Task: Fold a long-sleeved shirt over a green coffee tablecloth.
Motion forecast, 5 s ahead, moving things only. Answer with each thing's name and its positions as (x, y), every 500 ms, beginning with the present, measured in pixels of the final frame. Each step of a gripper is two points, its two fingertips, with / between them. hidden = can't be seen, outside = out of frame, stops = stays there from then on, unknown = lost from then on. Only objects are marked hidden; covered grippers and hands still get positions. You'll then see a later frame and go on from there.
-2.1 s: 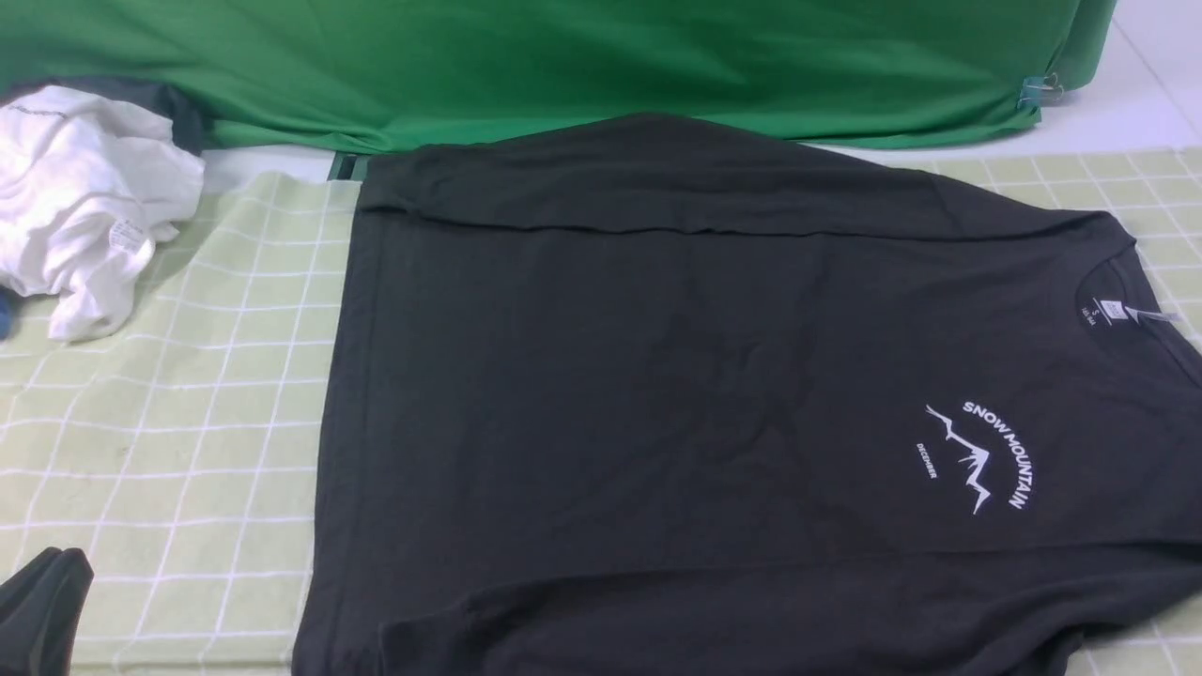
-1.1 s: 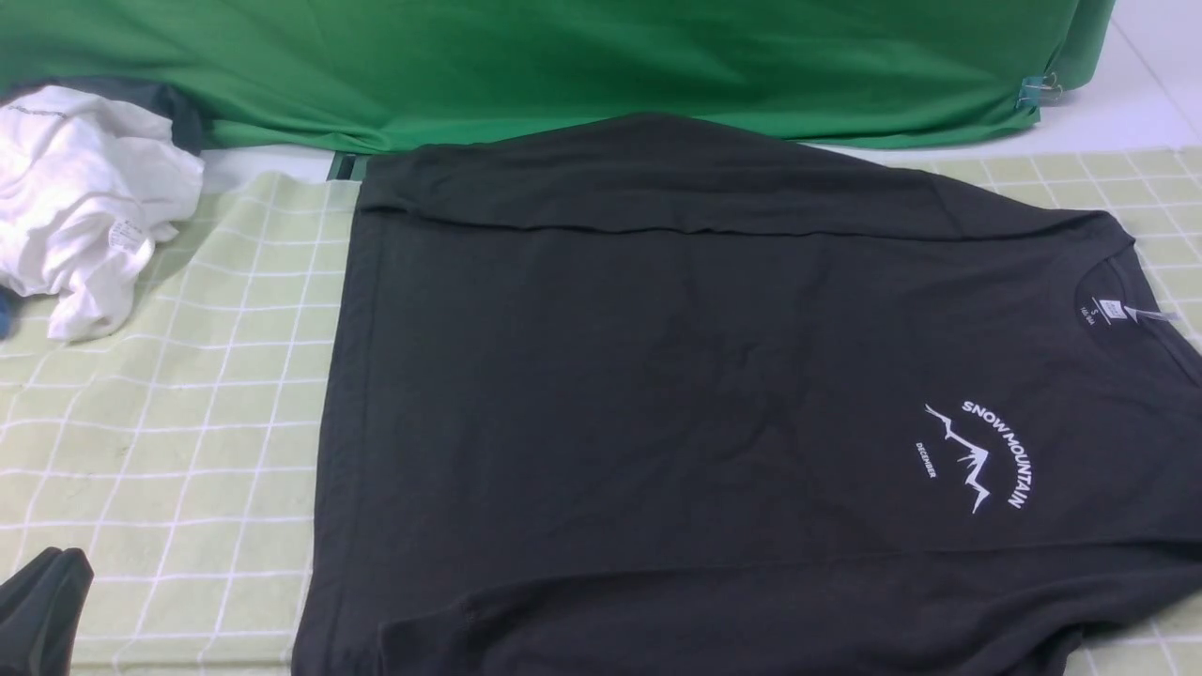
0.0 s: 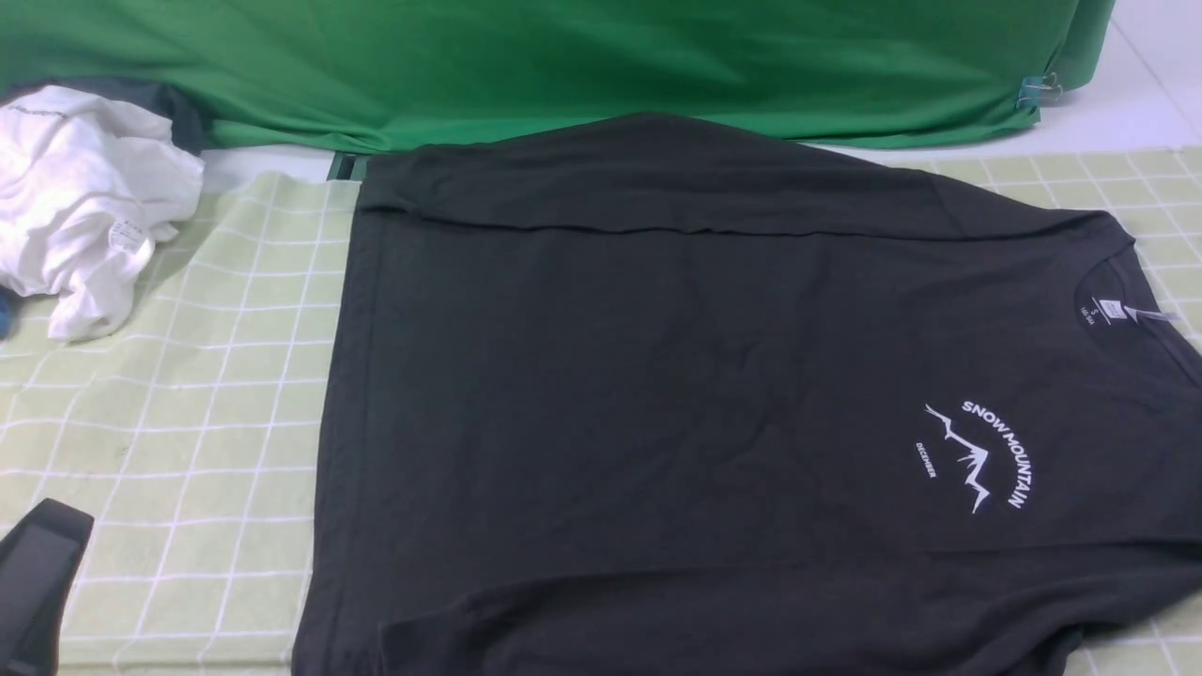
black long-sleeved shirt: (748, 413) (748, 413) (748, 413) (748, 413) (748, 413) (748, 413) (744, 409) (730, 398) (721, 391) stops
robot's left gripper: (61, 522)/(62, 520) outside (144, 370)/(148, 369) (356, 609)/(367, 609) (356, 627)/(424, 631) (393, 664)/(427, 666) (421, 433)/(424, 433) (363, 270)/(366, 269) (368, 315)/(391, 310) (344, 174)/(388, 155) (413, 223)/(437, 199)

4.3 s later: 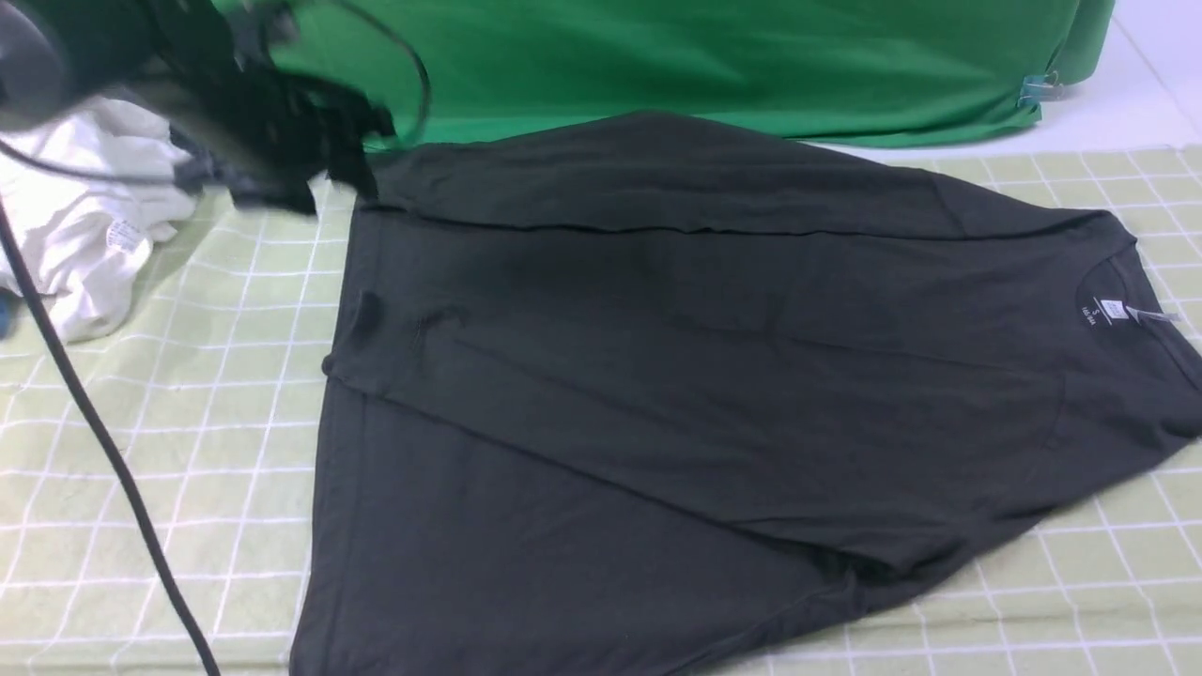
robot's left gripper: (316, 203)/(370, 188) (401, 223)/(430, 202) (408, 216)/(426, 187) (399, 198)/(415, 167) (409, 194)/(411, 189) (420, 25)/(421, 23) (432, 295)/(434, 293) (392, 387)/(396, 385) (276, 336)/(330, 316) (159, 347)/(242, 334) (253, 631)/(332, 623)

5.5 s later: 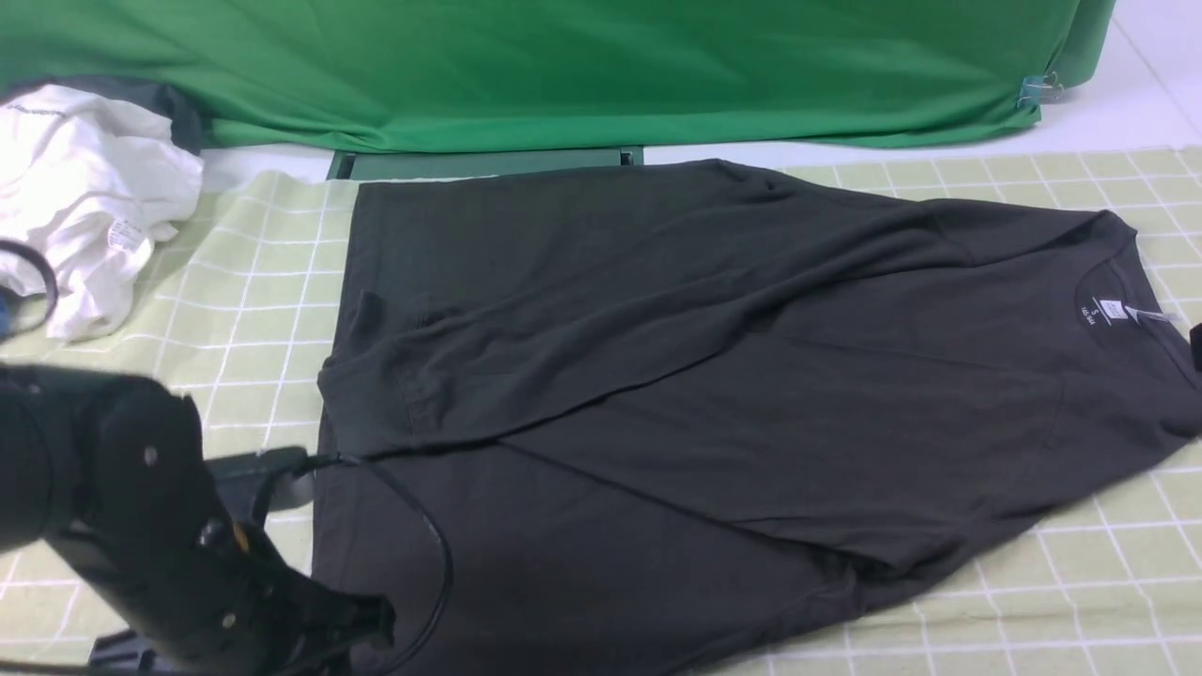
black long-sleeved shirt: (721, 409) (721, 409) (721, 409) (721, 409) (721, 409) (721, 409) (721, 409) (726, 413) (753, 436) (783, 473) (789, 481)
robot's left gripper: outside outside outside (334, 659)/(338, 659) outside outside (335, 674)/(339, 674) (339, 659)/(343, 659) (344, 631)/(348, 631) outside outside
robot's right gripper: outside outside outside (985, 558)/(1030, 514) (902, 632)/(921, 567) (900, 600)/(918, 536) (891, 595)/(911, 536) (897, 571)/(900, 564) (939, 629)/(942, 622) outside outside

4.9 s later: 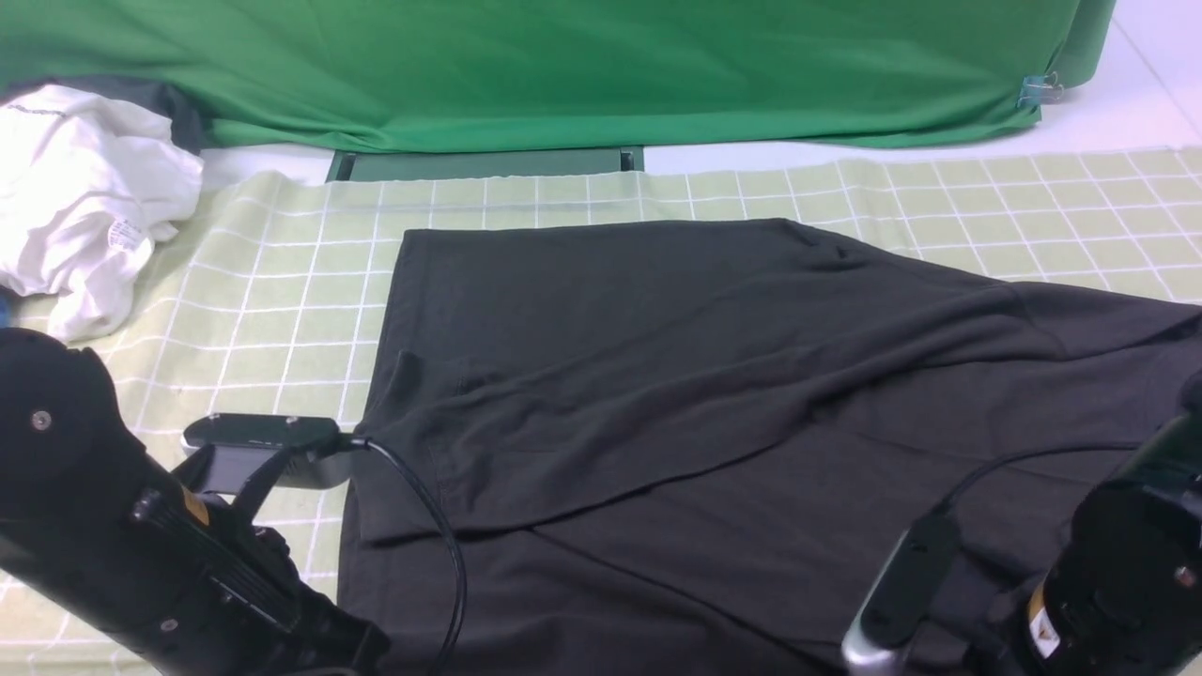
black long-sleeved shirt: (789, 481) (789, 481) (789, 478) (789, 464) (788, 431) (784, 392) (780, 361) (774, 336) (774, 331) stops
robot's left gripper: outside outside outside (344, 590)/(348, 590) (318, 487)/(322, 487) (361, 333)/(364, 332) (406, 238)/(408, 237) (404, 199)/(407, 198) (395, 233)/(398, 232) (386, 214)/(397, 209) (323, 69)/(374, 44)
robot's right gripper: outside outside outside outside (927, 549)/(932, 542) (870, 399)/(876, 394) (860, 292)/(866, 288) (819, 216)/(825, 213) (821, 230)/(826, 228) (800, 228)/(823, 218) (877, 129)/(916, 110)

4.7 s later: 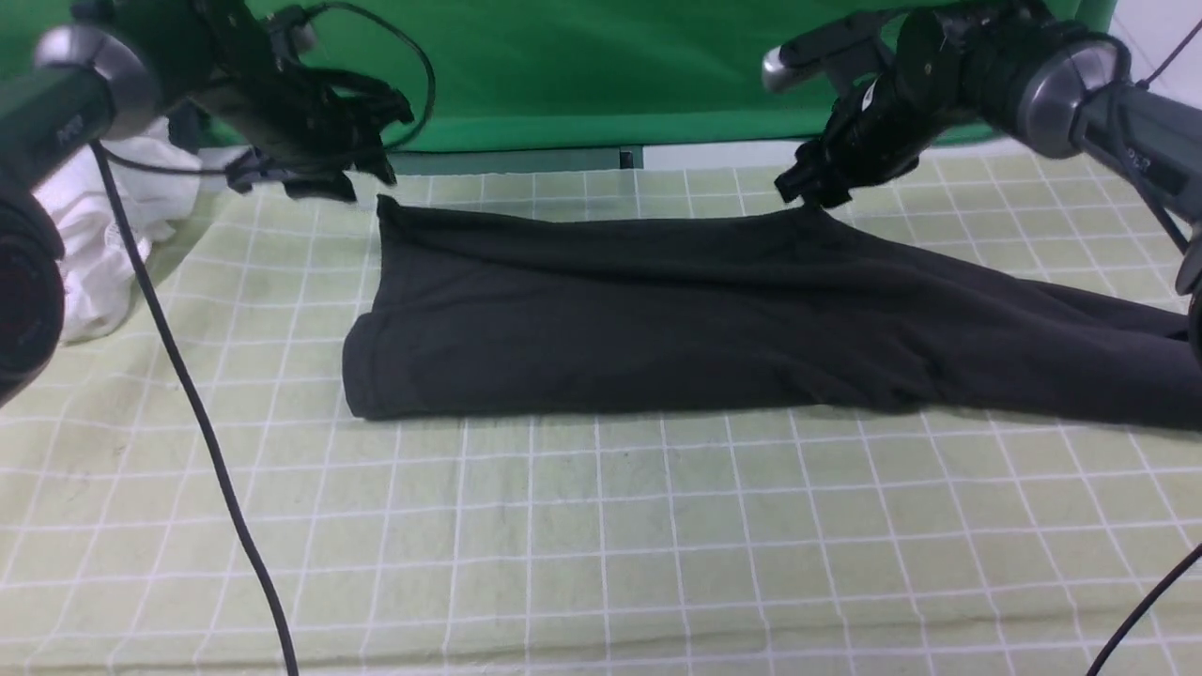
robot's left gripper: (353, 184)/(388, 170) (351, 60)/(400, 34) (422, 85)/(431, 80) (444, 90)/(446, 89) (443, 91)/(445, 90) (443, 91)/(445, 90) (443, 91)/(445, 90) (443, 91)/(445, 90) (442, 91)/(444, 90) (472, 80)/(473, 79) (507, 172)/(509, 172)
robot's right gripper: (806, 193)/(843, 176) (978, 46)/(986, 42) outside outside outside outside outside outside (1152, 340)/outside (1183, 339)/(1193, 340) (1188, 352)/outside

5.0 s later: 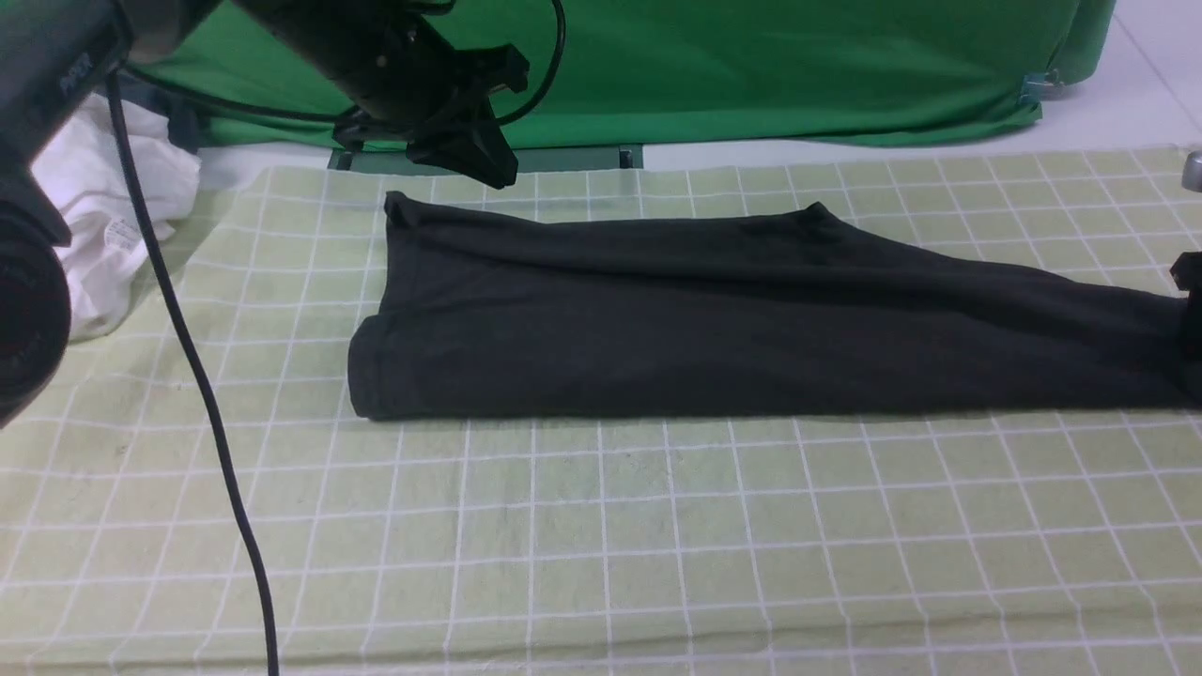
black long-sleeved shirt: (774, 323) (771, 322) (779, 318) (785, 315) (785, 317) (787, 319) (791, 342) (784, 423) (772, 518) (771, 534) (772, 530)
robot's left gripper: (507, 172)/(509, 172) (501, 174)/(503, 174) (485, 167)/(487, 167) (376, 324)/(389, 323) (376, 382)/(438, 373) (383, 406)/(446, 396) (409, 405)/(421, 403) (414, 530)/(428, 530) (382, 613)/(399, 615) (312, 401)/(377, 416) (464, 439)/(483, 441)
robot's right gripper: (1188, 352)/outside (1144, 340)/(1187, 345) (1189, 290)/(1199, 290) outside outside outside outside outside outside outside outside

